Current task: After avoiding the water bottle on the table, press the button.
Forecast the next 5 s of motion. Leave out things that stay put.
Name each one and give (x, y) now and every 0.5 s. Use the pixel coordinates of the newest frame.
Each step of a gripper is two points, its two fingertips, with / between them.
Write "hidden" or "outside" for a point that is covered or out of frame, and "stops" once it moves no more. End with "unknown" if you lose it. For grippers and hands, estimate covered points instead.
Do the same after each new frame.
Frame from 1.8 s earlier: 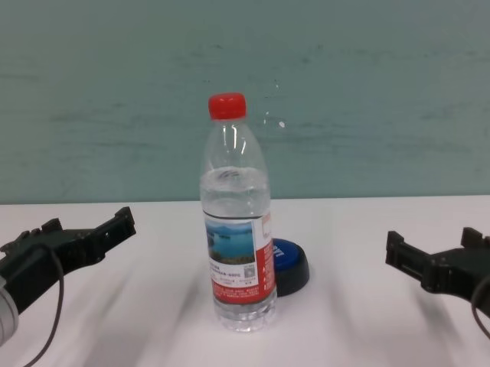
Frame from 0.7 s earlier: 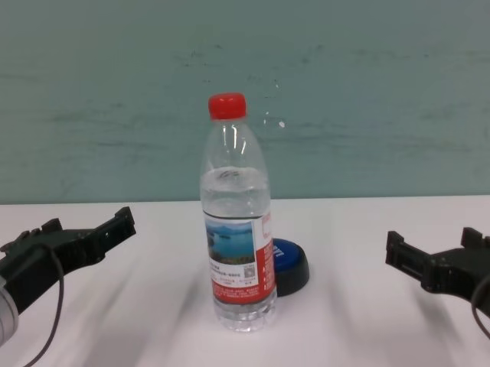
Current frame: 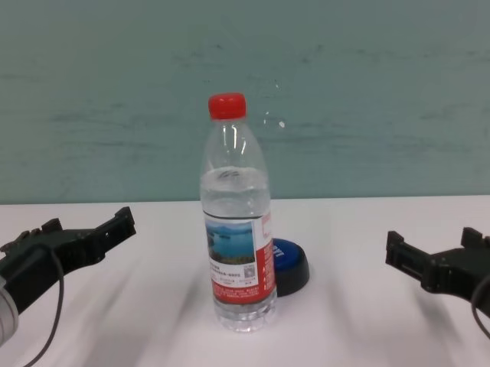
robot's left gripper: (36, 209)/(107, 216) (34, 214)/(105, 222) (23, 218)/(94, 228) (10, 216)/(83, 228) (15, 215)/(90, 230) (39, 212)/(113, 231) (56, 214)/(131, 236) (72, 222)/(146, 248) (92, 231)/(164, 260) (107, 235)/(180, 265) (124, 233)/(196, 263)

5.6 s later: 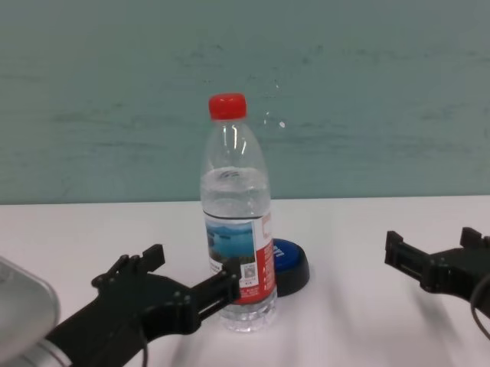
robot's left gripper: (145, 229)/(217, 258) (156, 223)/(227, 251) (158, 222)/(229, 249) (156, 222)/(227, 250) (152, 224)/(222, 252) (136, 229)/(206, 257) (109, 230)/(179, 257) (81, 223)/(150, 246) (69, 211)/(136, 232) (71, 202)/(136, 223) (77, 197)/(140, 217)

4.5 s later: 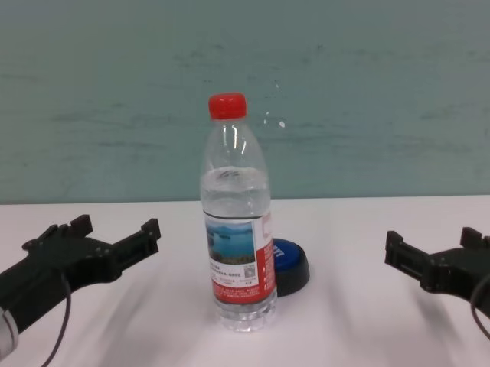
robot's left gripper: (71, 202)/(136, 223) (77, 197)/(140, 217) (89, 191)/(150, 210) (102, 182)/(160, 202) (112, 172)/(169, 191) (122, 164)/(177, 182) (131, 157)/(185, 176) (143, 153)/(196, 172) (149, 152)/(202, 170) (148, 153)/(202, 171) (139, 154)/(192, 172)

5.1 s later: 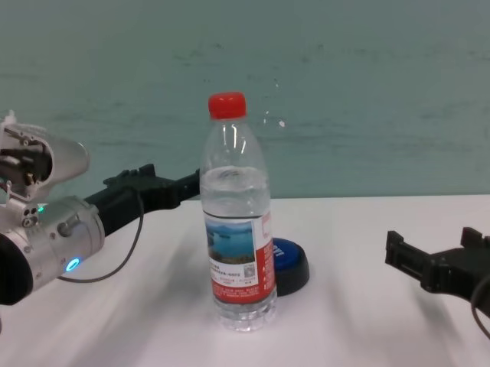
robot's left gripper: (137, 154)/(190, 172) (120, 156)/(173, 173) (89, 160)/(144, 175) (52, 162)/(110, 176) (26, 168)/(87, 180) (14, 172)/(77, 184) (21, 181)/(85, 196) (41, 194)/(106, 212) (56, 203)/(121, 225) (57, 207)/(123, 229) (57, 207)/(122, 230)
robot's right gripper: (384, 229)/(452, 229) (384, 229)/(452, 229) (384, 229)/(452, 229) (384, 229)/(452, 229) (384, 229)/(452, 229) (384, 229)/(452, 229) (384, 229)/(452, 229) (384, 229)/(452, 229) (384, 229)/(452, 229) (384, 227)/(452, 226) (387, 216)/(454, 214)

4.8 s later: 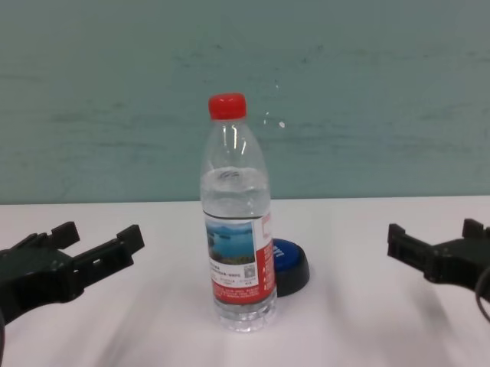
robot's right gripper: (385, 222)/(453, 220) (386, 208)/(452, 204) (378, 195)/(441, 189) (364, 189)/(424, 181) (344, 188)/(401, 177) (329, 186)/(383, 174) (320, 183)/(372, 171) (307, 184)/(359, 172) (296, 186)/(346, 173) (287, 188)/(336, 175) (278, 192)/(326, 178)

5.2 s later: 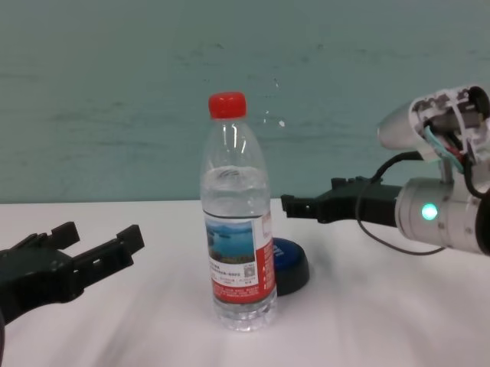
robot's right gripper: (275, 194)/(323, 181) (270, 203)/(318, 190) (268, 212)/(315, 199) (267, 221)/(314, 208) (268, 227)/(315, 214) (270, 224)/(317, 211) (280, 210)/(329, 197) (298, 204)/(349, 191) (316, 203)/(370, 191) (325, 204)/(382, 191) (332, 212)/(394, 198)

